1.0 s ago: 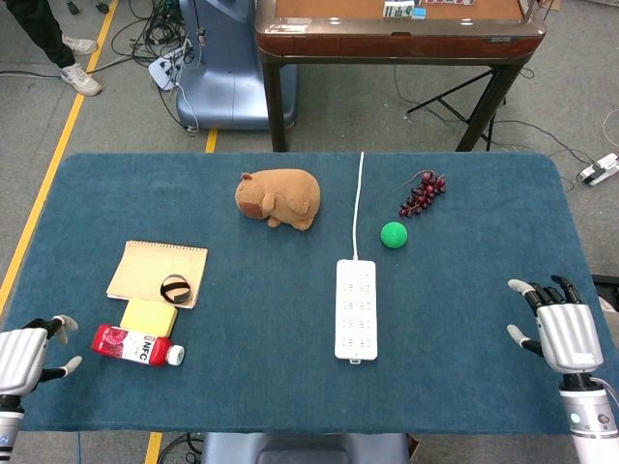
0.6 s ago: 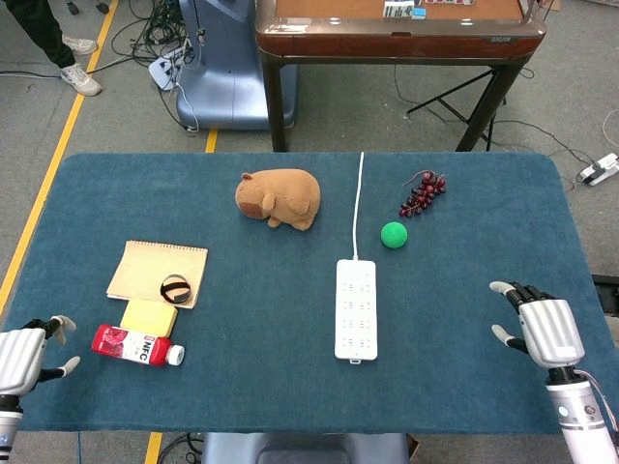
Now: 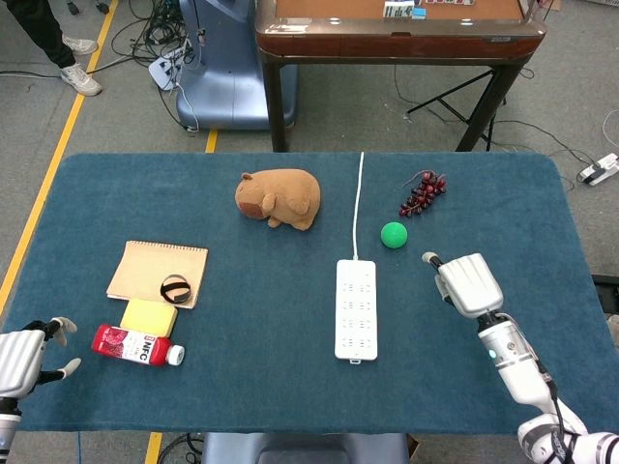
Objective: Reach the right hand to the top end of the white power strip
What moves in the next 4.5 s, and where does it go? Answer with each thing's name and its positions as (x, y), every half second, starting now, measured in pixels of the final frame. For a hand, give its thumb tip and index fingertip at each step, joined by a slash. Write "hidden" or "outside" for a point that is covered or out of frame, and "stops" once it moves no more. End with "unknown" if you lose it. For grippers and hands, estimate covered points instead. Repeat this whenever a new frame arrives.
left robot hand: (80, 361)/(76, 330) (77, 360)/(73, 330) (69, 357)/(64, 326) (66, 356)/(60, 326) (66, 356)/(60, 326) (67, 357)/(61, 327) (66, 358)/(61, 328) (67, 358)/(62, 328) (73, 360)/(68, 330) (78, 361)/(73, 330)
right robot hand: (436, 277)/(425, 256) (392, 277)/(377, 255) (373, 281)/(363, 264) (367, 284)/(355, 268) (367, 284)/(355, 268) (367, 284)/(356, 268) (366, 285)/(355, 269) (381, 280)/(370, 260) (449, 296)/(440, 270) (490, 316)/(486, 285)

